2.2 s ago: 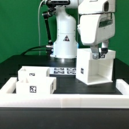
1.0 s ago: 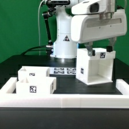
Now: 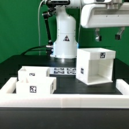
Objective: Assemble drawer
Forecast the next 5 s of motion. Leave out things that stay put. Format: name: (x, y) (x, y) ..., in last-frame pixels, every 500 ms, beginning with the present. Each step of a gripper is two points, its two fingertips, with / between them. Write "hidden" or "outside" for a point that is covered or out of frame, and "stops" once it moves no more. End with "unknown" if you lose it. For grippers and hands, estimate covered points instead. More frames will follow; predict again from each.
white drawer housing box: (96, 66) (96, 66) (96, 66) (95, 66) (95, 66) (93, 66) (89, 68) (88, 71) (90, 74) (91, 74) (92, 75)
gripper: (100, 41)/(116, 40) (103, 40)/(117, 40) (99, 50)/(113, 49) (100, 54)/(114, 53) (105, 54)/(110, 53) (107, 54)/(108, 53) (103, 54)/(104, 54) (101, 57)/(102, 57) (107, 62)/(108, 61) (108, 63)/(109, 63) (109, 62)/(110, 62)

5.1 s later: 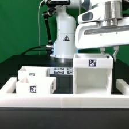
white drawer housing box: (93, 75) (96, 74) (99, 74) (102, 74) (106, 74) (111, 76) (113, 78) stops
gripper: (109, 62)/(111, 62) (113, 62)/(114, 61) (114, 61)/(115, 60) (111, 60)/(112, 60) (112, 59)/(113, 59) (113, 62)/(114, 62) (117, 66)/(118, 66) (116, 67)/(120, 66) (107, 63)/(120, 59) (101, 56)/(116, 51) (87, 43)/(109, 35)

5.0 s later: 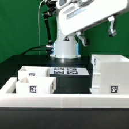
gripper: (87, 43)/(109, 35) (79, 44)/(101, 37) (54, 50)/(76, 47) (52, 51)/(74, 49) (44, 65)/(66, 65) (40, 64)/(61, 63) (40, 74)/(61, 74) (41, 81)/(62, 81) (41, 86)/(61, 86) (42, 88)/(62, 88) (50, 88)/(52, 88)

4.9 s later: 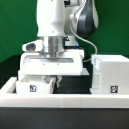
small white drawer with knob: (36, 86) (35, 86) (36, 84) (40, 83) (45, 82) (50, 83) (54, 85) (58, 86) (60, 87) (62, 87) (62, 87)
gripper: (48, 88)/(55, 88) (51, 88)/(52, 88) (52, 86)/(53, 86) (51, 83)/(52, 83) (54, 82)/(55, 82) (53, 83)/(54, 83) (54, 83)/(55, 83) (53, 83)/(53, 83) (56, 83)/(56, 83) (55, 83)/(56, 83) (55, 83)/(55, 83)

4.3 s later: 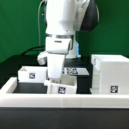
small white drawer with knob: (62, 87) (62, 87) (62, 87) (65, 88) (71, 87) (75, 88) (76, 88) (75, 88) (76, 88) (81, 89) (83, 89)
gripper: (56, 83)/(56, 83) (51, 83)/(51, 83) (58, 83)/(58, 83) (61, 84)/(61, 84) (67, 85)/(67, 84) (69, 85)/(69, 84) (68, 86)/(68, 85) (65, 86)/(65, 85) (68, 86)/(68, 86) (71, 86)/(71, 86) (75, 87)/(75, 86)

